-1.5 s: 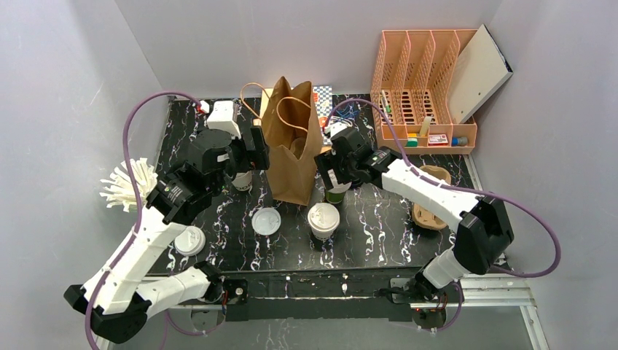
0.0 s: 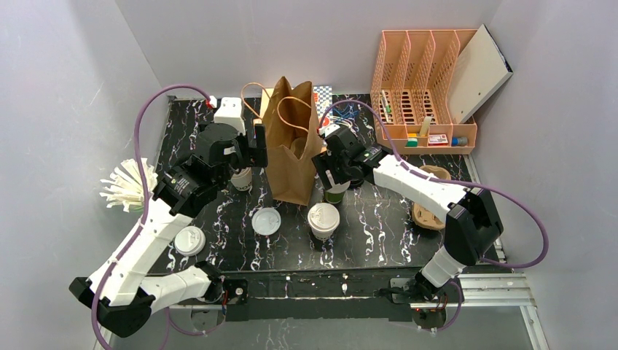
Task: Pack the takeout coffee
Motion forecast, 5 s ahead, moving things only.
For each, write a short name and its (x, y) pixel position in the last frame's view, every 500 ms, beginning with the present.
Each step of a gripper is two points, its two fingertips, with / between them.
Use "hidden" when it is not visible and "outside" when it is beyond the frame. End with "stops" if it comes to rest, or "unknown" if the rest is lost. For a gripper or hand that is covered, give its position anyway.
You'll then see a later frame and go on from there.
brown paper bag: (293, 144) (293, 144) (293, 144) (294, 149) (294, 153) (294, 156) (294, 157) (291, 156) (292, 156) (289, 157) (286, 150)
green coffee cup with white lid: (335, 190) (341, 171) (346, 152) (352, 143) (354, 143) (358, 142) (360, 142) (357, 144) (357, 146) (354, 144) (350, 137)
robot's left gripper: (229, 142)/(264, 144) (233, 134)/(266, 136) (258, 122)/(270, 122) (266, 130)/(280, 127) (240, 84)/(270, 86) (290, 78)/(307, 87) (296, 81)/(312, 93) (292, 82)/(307, 104) (302, 84)/(307, 110) (298, 96)/(299, 101) (278, 89)/(279, 90)
robot's right gripper: (325, 182)/(346, 172) (331, 175)/(353, 165) (344, 150)/(369, 141) (349, 142)/(376, 132) (348, 142)/(375, 132) (357, 142)/(384, 133) (359, 143)/(386, 134) (356, 145)/(382, 135) (355, 147)/(381, 137) (351, 148)/(378, 138) (348, 135)/(374, 123)

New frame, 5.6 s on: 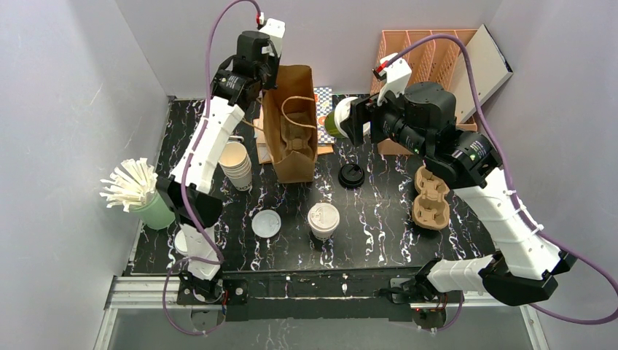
brown paper bag: (291, 125) (305, 139) (307, 144) (306, 144) (306, 147) (310, 148) (319, 142) (325, 138) stops
green coffee cup with white lid: (344, 119) (326, 113) (303, 131) (304, 149) hidden hidden hidden hidden hidden hidden hidden
brown pulp cup carrier: (296, 138) (305, 153) (308, 157) (308, 156) hidden hidden hidden (319, 138) (319, 138) (319, 138) hidden
robot's left gripper: (268, 74)/(270, 74) (266, 95)/(268, 95) (264, 99)/(265, 99) (268, 103)/(270, 103) (268, 104)/(269, 105) (271, 105)/(272, 105) (291, 104)/(292, 104) stops
robot's right gripper: (343, 122)/(370, 109) (332, 109)/(357, 94) (305, 130)/(326, 115) (294, 167)/(313, 147) (299, 164)/(321, 146) (308, 156)/(330, 141) (310, 152)/(331, 139) (314, 151)/(336, 138) (317, 149)/(338, 134) (322, 154)/(342, 139) (323, 155)/(343, 141)

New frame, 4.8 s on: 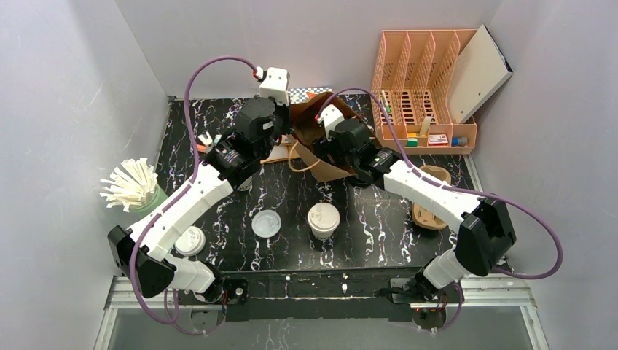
brown pulp cup carrier: hidden hidden hidden hidden hidden (319, 155) (319, 155) (319, 155) (318, 148) (318, 140) (321, 138)
robot's left gripper: (287, 106)/(289, 106) (289, 101)/(291, 101) (281, 105)/(283, 104) (274, 100)/(293, 100) (266, 88)/(291, 97) (286, 90)/(300, 98) (299, 91)/(301, 92) (312, 96)/(313, 97) (313, 91)/(313, 91) (314, 90)/(315, 91) (316, 84)/(317, 85)
robot's right gripper: (324, 154)/(344, 140) (322, 161)/(340, 146) (322, 164)/(340, 147) (316, 165)/(333, 149) (316, 168)/(333, 151) (317, 168)/(334, 152) (317, 168)/(334, 152) (322, 165)/(339, 148) (321, 165)/(338, 147) (323, 168)/(340, 151) (327, 161)/(345, 145)

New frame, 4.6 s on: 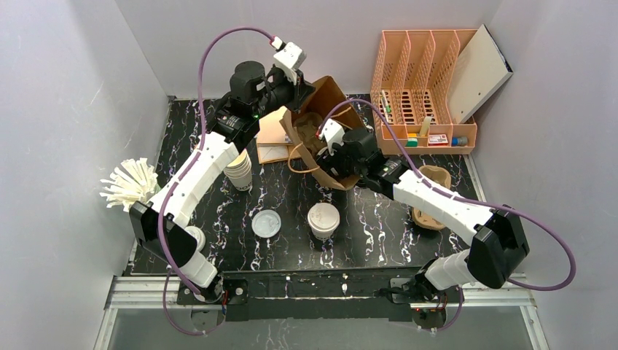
brown paper bag: (325, 133) (329, 134) (333, 134) (334, 136) (332, 137) (338, 136) (340, 134) (337, 132) (329, 128) stops
robot's left gripper: (314, 87)/(315, 88) (317, 84)/(318, 85) (320, 90)/(321, 91) (319, 91)/(320, 92) (321, 96)/(322, 97) (322, 100)/(323, 101) (323, 99)/(323, 100) (319, 92)/(320, 93) (314, 84)/(315, 84) (317, 86)/(318, 86) (317, 90)/(318, 90)
robot's right gripper: (324, 169)/(340, 151) (329, 158)/(348, 143) (330, 159)/(348, 144) (323, 160)/(340, 143) (326, 162)/(344, 146) (335, 157)/(354, 144) (335, 153)/(354, 139) (332, 153)/(350, 138) (331, 158)/(347, 140) (327, 161)/(341, 142) (329, 151)/(345, 135)

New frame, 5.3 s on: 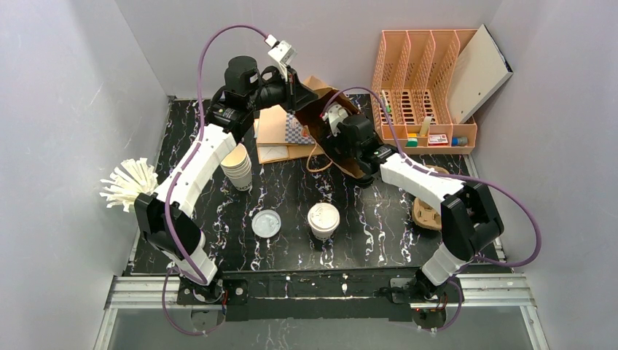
robot's right gripper: (333, 147)/(351, 132) (337, 142)/(355, 127) (337, 146)/(354, 130) (332, 146)/(350, 131) (332, 150)/(350, 135) (336, 159)/(353, 144) (333, 168)/(349, 152) (335, 171)/(351, 155) (332, 169)/(349, 153) stops

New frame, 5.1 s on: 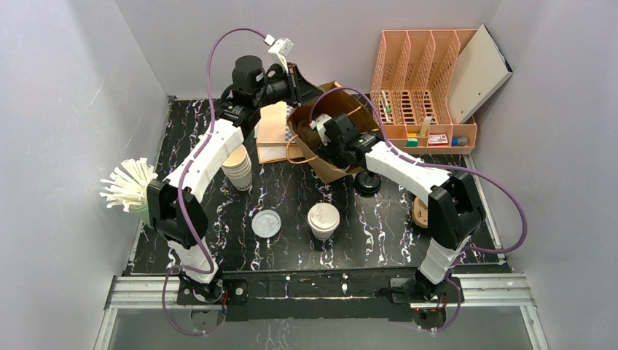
brown paper bag: (333, 132) (333, 132) (331, 132) (330, 133) (331, 134) (337, 141) (343, 142) (345, 142) (345, 142) (348, 142) (333, 140)
green coffee cup with white lid: hidden (335, 159) (337, 160) (334, 161) (340, 157) hidden hidden hidden hidden hidden (337, 142)
black plastic lid: (367, 183) (367, 183) (367, 183) (367, 183) (367, 183) (381, 186) (396, 188) stops
brown pulp cup carrier: (323, 141) (323, 141) (323, 141) (323, 141) (322, 141) hidden hidden hidden hidden hidden (326, 154)
robot's left gripper: (324, 93)/(324, 93) (324, 93)/(325, 93) (326, 95)/(327, 95) (325, 96)/(326, 97) (322, 100)/(322, 101) (300, 112)/(302, 111) (284, 106)/(298, 105) (313, 91)/(328, 100) (321, 98)/(324, 100) (316, 106)/(317, 107) (305, 114)/(307, 114)
robot's right gripper: (330, 168)/(347, 154) (330, 168)/(348, 152) (329, 164)/(349, 147) (333, 161)/(354, 143) (323, 139)/(345, 118) (331, 112)/(357, 97) (365, 100)/(393, 100) (396, 110)/(414, 115) (397, 117)/(401, 118) (393, 113)/(393, 113) (369, 94)/(369, 94)

